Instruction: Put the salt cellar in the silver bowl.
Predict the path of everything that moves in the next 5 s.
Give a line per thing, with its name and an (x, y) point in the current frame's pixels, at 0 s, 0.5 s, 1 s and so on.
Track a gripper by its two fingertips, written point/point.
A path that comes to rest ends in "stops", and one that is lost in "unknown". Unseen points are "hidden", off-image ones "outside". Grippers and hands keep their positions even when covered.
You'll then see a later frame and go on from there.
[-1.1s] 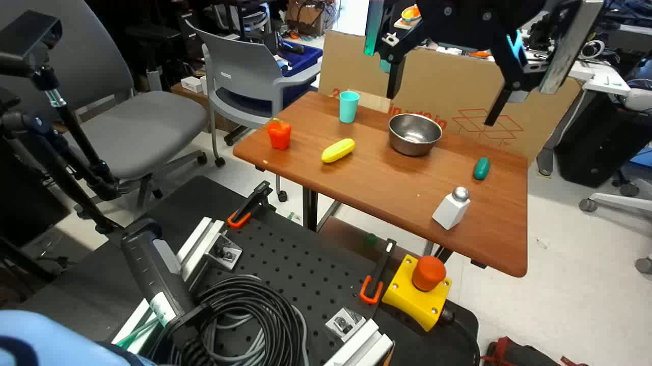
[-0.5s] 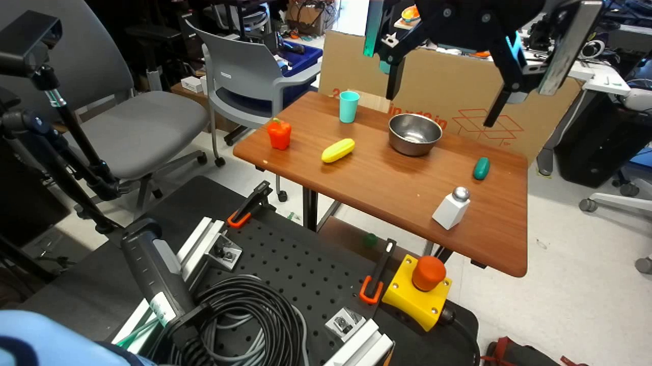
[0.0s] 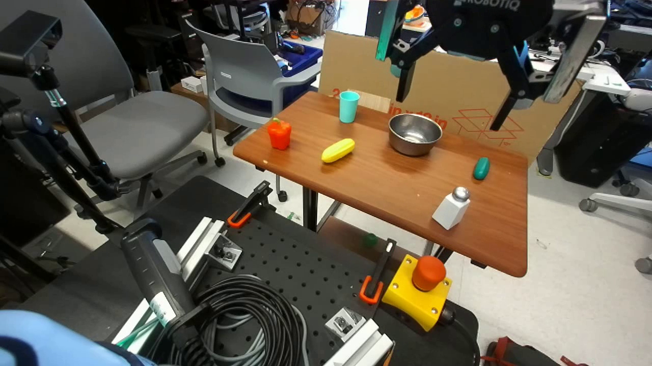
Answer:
white salt cellar with silver cap: (451, 208) (451, 208) (451, 208) (451, 208) (452, 205) (459, 177) (463, 148) (447, 103) (417, 100) (412, 114) (412, 127)
gripper: (489, 126)/(405, 101) (493, 158)/(423, 129) (496, 182)/(438, 157) (484, 194)/(432, 170) (469, 207)/(430, 188) (464, 209)/(444, 200) (474, 151)/(454, 146) (462, 102)/(443, 100) (426, 102)/(410, 100) (421, 115)/(405, 113) (420, 128)/(405, 126)

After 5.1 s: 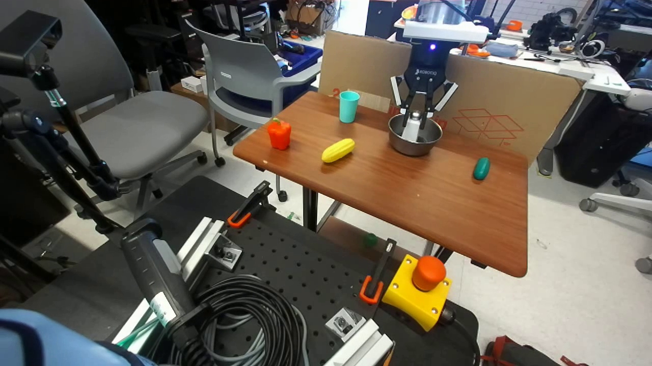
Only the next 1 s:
gripper: (420, 129)/(405, 127) (429, 127)/(404, 124) (454, 99)/(410, 96)

